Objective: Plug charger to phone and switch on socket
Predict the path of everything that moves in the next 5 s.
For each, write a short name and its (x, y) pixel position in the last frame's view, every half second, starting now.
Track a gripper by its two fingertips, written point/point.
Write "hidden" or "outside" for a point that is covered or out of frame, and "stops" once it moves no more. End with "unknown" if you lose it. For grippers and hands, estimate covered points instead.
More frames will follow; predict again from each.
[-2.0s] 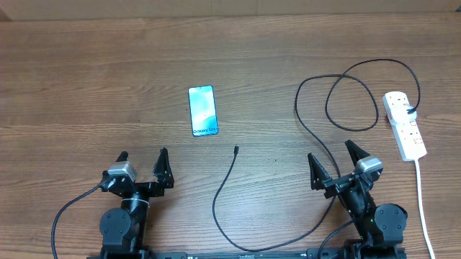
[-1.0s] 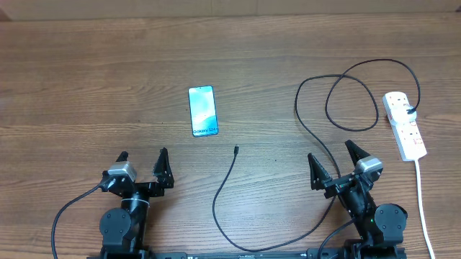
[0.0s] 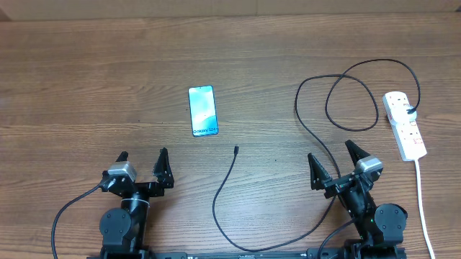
robot's left gripper: (128, 153)/(163, 150) (128, 153)/(163, 150) (128, 153)/(163, 150) (128, 153)/(163, 150) (131, 153)/(166, 151) (119, 153)/(159, 150) (154, 135)/(187, 129) (183, 149)/(187, 147) (158, 142)/(188, 130) (169, 111)/(208, 106) (185, 103)/(220, 98)

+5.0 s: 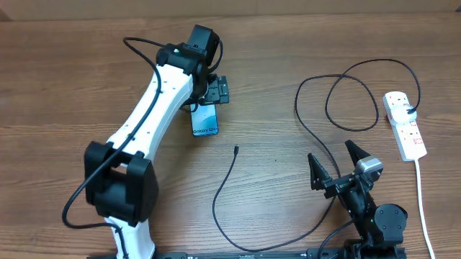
blue-screen smartphone: (203, 111) (203, 111) (203, 111) (203, 111) (201, 111) (199, 115) (198, 122) (197, 127) stops
robot's left gripper: (185, 103)/(220, 98) (191, 114)/(222, 110) (190, 119)/(221, 115) (191, 125)/(221, 121) (188, 114)/(218, 109) (184, 121)/(207, 116) (182, 132)/(213, 126) (183, 132)/(214, 125) (183, 132)/(214, 125) (184, 131)/(215, 124) (187, 129)/(218, 124)

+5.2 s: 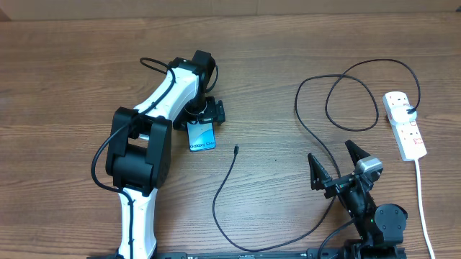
blue-screen smartphone: (200, 125) (200, 125) (201, 125) (202, 125) (208, 122) (216, 120) (219, 118) (221, 119) stops
robot's left gripper: (187, 129)/(218, 124) (187, 129)/(218, 124) (188, 131)/(216, 125) (191, 130)/(214, 125) (195, 128)/(217, 122) (208, 126)/(228, 119) (209, 123)/(230, 116) (210, 123)/(230, 116) (209, 123)/(232, 114) (201, 118)/(231, 110) (204, 115)/(235, 110)
robot's right gripper: (312, 154)/(346, 142) (312, 154)/(346, 142) (312, 154)/(346, 142) (312, 154)/(346, 142) (306, 159)/(338, 141) (313, 128)/(344, 120) (258, 113)/(276, 116) (213, 132)/(230, 132) (210, 127)/(235, 128) (233, 114)/(262, 120) (236, 117)/(265, 123)

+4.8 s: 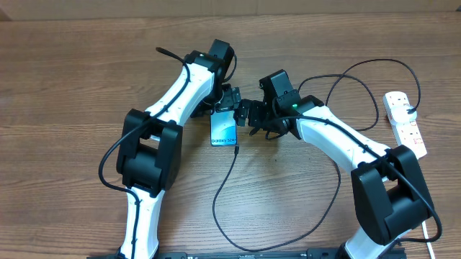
blue-screen smartphone: (223, 120) (223, 120) (222, 123) (224, 124) (217, 121) (215, 121) stops
robot's left gripper: (204, 114)/(235, 109) (206, 119)/(236, 116) (209, 122)/(234, 121) (214, 123)/(237, 120) (211, 120)/(236, 115) (209, 119)/(237, 114) (207, 117)/(234, 112) stops
robot's right gripper: (236, 116)/(265, 122) (235, 119)/(264, 124) (228, 125)/(256, 131) (212, 129)/(237, 134) (210, 125)/(221, 126) (211, 124)/(222, 126) (210, 121)/(220, 124) (214, 122)/(218, 123) (215, 124)/(220, 125) (213, 125)/(221, 127) (216, 126)/(216, 126)

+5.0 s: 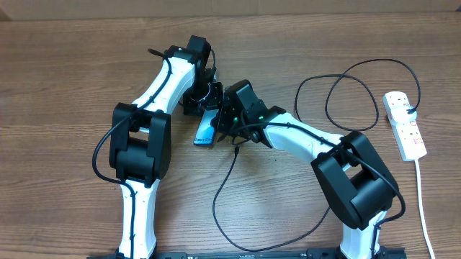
blue-screen smartphone: (211, 121) (215, 124) (225, 123) (232, 114) (232, 108) (237, 107) (238, 108) (233, 104) (228, 101) stops
robot's left gripper: (206, 116)/(234, 111) (211, 117)/(238, 112) (223, 109)/(237, 101) (234, 106)/(244, 97) (246, 106)/(250, 100) (247, 104)/(248, 103) (248, 104)/(248, 104) (236, 96)/(236, 95) (236, 96)/(236, 96) (234, 96)/(236, 92) (234, 100)/(236, 94)
robot's right gripper: (216, 126)/(216, 126) (221, 130)/(221, 130) (226, 129)/(226, 129) (233, 118)/(233, 118) (237, 116)/(237, 116) (241, 117)/(241, 117) (242, 117)/(244, 122) (232, 123)/(235, 129) (226, 115)/(228, 119) (225, 117)/(225, 117) (225, 120)/(225, 120)

